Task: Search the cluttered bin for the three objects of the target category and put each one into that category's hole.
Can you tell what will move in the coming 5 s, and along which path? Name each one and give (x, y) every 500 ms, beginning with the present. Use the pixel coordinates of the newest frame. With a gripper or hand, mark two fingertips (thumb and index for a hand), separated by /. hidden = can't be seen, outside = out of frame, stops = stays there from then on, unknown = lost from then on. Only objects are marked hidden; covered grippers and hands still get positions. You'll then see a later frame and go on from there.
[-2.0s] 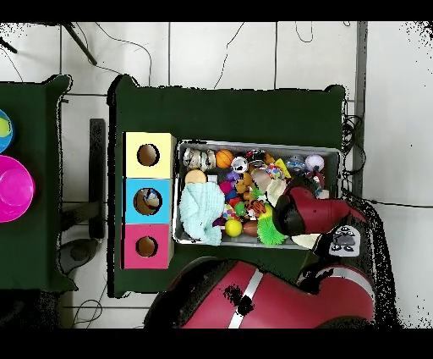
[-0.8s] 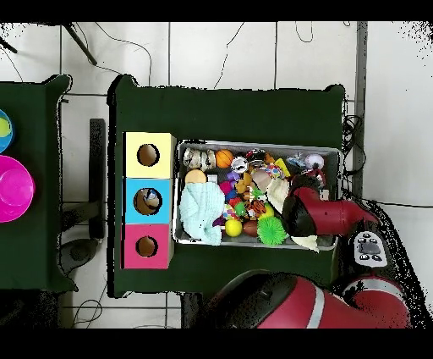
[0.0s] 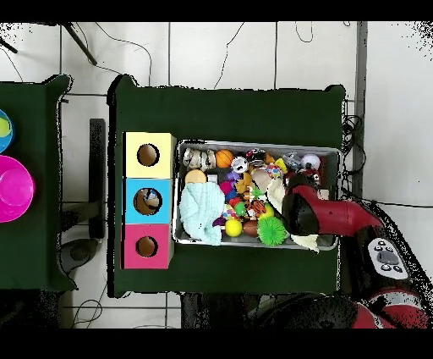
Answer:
crushed blue and silver can: (292, 161) (282, 160) (281, 160) (281, 160) (279, 160) (279, 160) (286, 169) (272, 175) (213, 170) (193, 179) (190, 191)
gripper: (298, 166)/(310, 164) (282, 160)/(294, 157) (280, 159)/(292, 156) (280, 158)/(292, 155) (280, 158)/(289, 156) (281, 158)/(288, 156) (284, 166)/(292, 165) (281, 181)/(290, 181) (217, 172)/(227, 170) (189, 180)/(198, 178) (197, 190)/(206, 188)

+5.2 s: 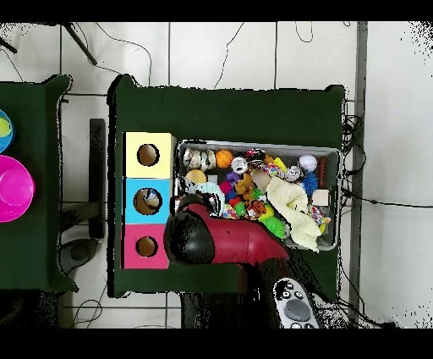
crushed blue and silver can: (190, 196) (164, 192) (156, 195) (155, 196) stops
yellow plastic scoop: (3, 127) (3, 127) (3, 127) (3, 127) (3, 127) (3, 127) (3, 127) (3, 127) (3, 127) (5, 160) (5, 176)
human hand: outside outside outside outside outside outside outside outside (0, 112)/(2, 106) (1, 146)/(7, 146) (2, 162)/(11, 167)
gripper: (191, 192)/(200, 191) (166, 198)/(175, 197) (155, 202)/(164, 202) (156, 201)/(165, 201) (156, 201)/(164, 200) (156, 200)/(165, 200) (156, 200)/(165, 200) (153, 199)/(164, 200) (152, 197)/(165, 199) (152, 197)/(166, 200) (155, 202)/(169, 207)

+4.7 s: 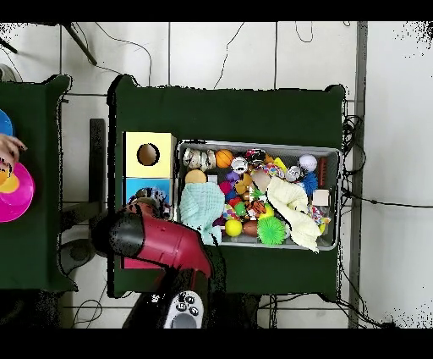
yellow plastic scoop: (7, 182) (4, 172) (1, 129) hidden hidden hidden hidden hidden hidden hidden hidden
human hand: (2, 168)/(10, 173) (1, 158)/(12, 163) (1, 116)/(7, 118) outside outside outside outside outside outside outside outside
gripper: (152, 198)/(166, 201) (154, 203)/(168, 207) (149, 203)/(164, 207) (161, 212)/(175, 215) (219, 199)/(234, 204) (255, 179)/(269, 184) (255, 172)/(269, 175) (244, 169)/(257, 172) (236, 161)/(250, 164) (233, 165)/(247, 168) (212, 173)/(225, 175)

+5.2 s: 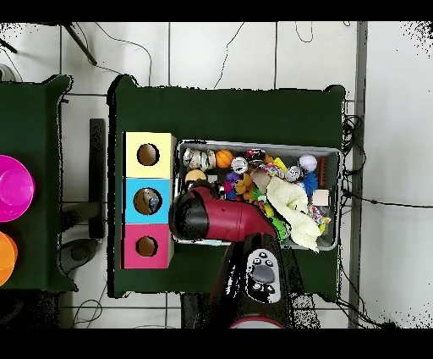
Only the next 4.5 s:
gripper: (206, 180)/(219, 180) (232, 191)/(234, 191) (242, 191)/(242, 191) (244, 190)/(247, 190) (237, 190)/(250, 191) (228, 187)/(241, 188) (216, 186)/(229, 188) (218, 196)/(230, 197) (213, 197)/(226, 198) (206, 197)/(218, 198)

